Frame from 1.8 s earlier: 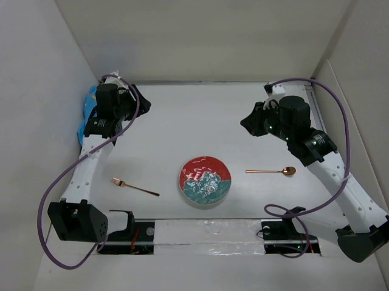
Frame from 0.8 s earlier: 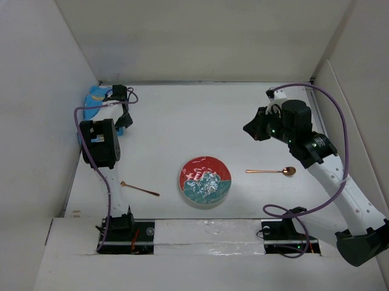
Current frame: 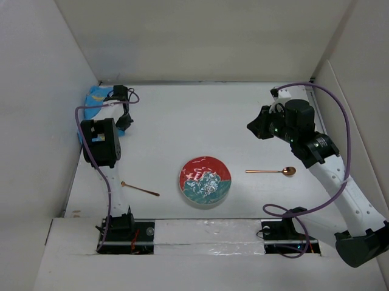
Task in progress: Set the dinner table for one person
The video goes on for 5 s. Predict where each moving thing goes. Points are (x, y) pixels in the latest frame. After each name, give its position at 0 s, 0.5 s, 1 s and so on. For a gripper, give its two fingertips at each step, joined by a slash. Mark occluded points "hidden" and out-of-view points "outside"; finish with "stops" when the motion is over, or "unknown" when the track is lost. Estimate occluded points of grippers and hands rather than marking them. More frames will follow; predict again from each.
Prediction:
blue patterned placemat: (101, 115) (143, 124) (174, 130) (184, 131) (184, 131) (179, 125) (169, 107) (189, 119) (192, 120) stops
robot's left gripper: (124, 129)/(125, 129) (170, 108)/(171, 108) (217, 109)/(226, 109) (154, 112)/(164, 108) (144, 132)/(156, 125) (153, 123)/(154, 123) (122, 68)/(134, 62) (140, 122)/(151, 118) (129, 141)/(137, 136) (123, 144)/(132, 137) (128, 137)/(129, 136)
robot's right gripper: (247, 125)/(247, 125) (245, 125)/(245, 125) (235, 127)/(239, 127) (227, 135)/(238, 138) (223, 135)/(232, 137) (219, 126)/(219, 126) (214, 52)/(214, 52) (242, 96)/(250, 101) (246, 119)/(246, 119) (246, 142)/(251, 143) (247, 144)/(254, 146)

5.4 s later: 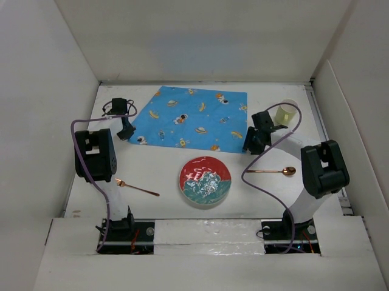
blue patterned placemat: (194, 120) (191, 116) (188, 111) (190, 91) (196, 97) (199, 114) (201, 128) stops
red and teal plate: (205, 180) (205, 180) (205, 180) (205, 180) (205, 180) (205, 180) (205, 180) (205, 180) (201, 179) (204, 176) (204, 146)
robot's left gripper: (128, 137)/(129, 137) (127, 129)/(128, 128) (121, 81)/(122, 80) (116, 47)/(117, 46) (124, 76)/(125, 75) (141, 144)/(142, 144) (139, 154)/(140, 153) (137, 141)/(138, 140) (147, 134)/(152, 131) (145, 133)/(151, 131) (145, 126)/(152, 123)
robot's right gripper: (244, 150)/(251, 153) (242, 148)/(242, 148) (252, 93)/(252, 93) (262, 52)/(262, 52) (271, 74)/(271, 74) (257, 135)/(257, 135) (260, 153)/(260, 153) (252, 143)/(252, 143) (226, 179)/(233, 181) (221, 173)/(221, 173) (220, 121)/(220, 121)

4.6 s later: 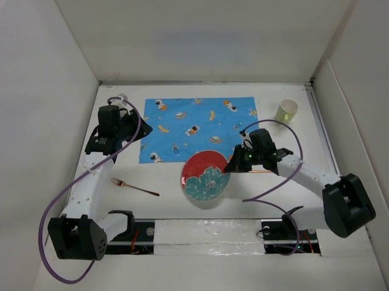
red and teal plate: (205, 176) (204, 142) (203, 123) stops
light green mug: (287, 112) (287, 112) (287, 112) (287, 112) (287, 112) (285, 111) (259, 92) (249, 96) (248, 99) stops
robot's left gripper: (145, 131)/(151, 128) (145, 126)/(152, 123) (146, 129)/(153, 127) (150, 129)/(152, 128) (150, 130)/(155, 128) (150, 130)/(155, 128) (151, 130)/(156, 128) (150, 131)/(155, 129) (151, 132)/(156, 131) (155, 135)/(158, 134) (157, 139)/(161, 137)
robot's right gripper: (224, 170)/(224, 170) (219, 118)/(219, 118) (218, 123)/(220, 125) (233, 123)/(233, 123) (300, 96)/(308, 103) (296, 114)/(296, 114) (268, 84)/(268, 84) (255, 98)/(257, 99) (264, 91)/(264, 91) (278, 161)/(283, 165) (273, 169)/(278, 174)

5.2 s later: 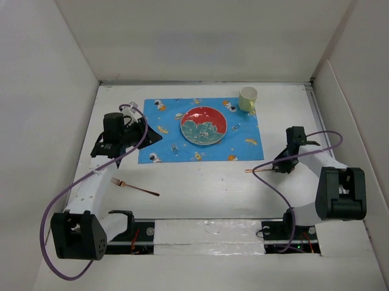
copper spoon: (270, 170) (273, 158) (236, 127) (234, 130) stops
copper fork: (135, 187) (135, 187) (135, 187) (135, 187) (135, 187) (135, 187) (135, 187) (133, 188) (149, 152) (169, 124) (170, 129)
robot's left gripper: (157, 138)/(161, 137) (156, 138)/(160, 136) (149, 135)/(155, 132) (138, 143)/(144, 139) (138, 144)/(144, 140) (140, 119)/(141, 119) (103, 114)/(108, 111) (110, 125)/(116, 122) (118, 133)/(123, 130) (124, 140)/(129, 137) (127, 143)/(132, 140)
robot's right gripper: (275, 168)/(276, 170) (281, 149)/(281, 149) (235, 122)/(235, 122) (234, 126)/(234, 126) (233, 127)/(237, 127) (194, 130)/(194, 130) (141, 189)/(147, 180) (130, 187)/(130, 187) (145, 150)/(145, 150) (169, 116)/(169, 116) (171, 124)/(171, 124)

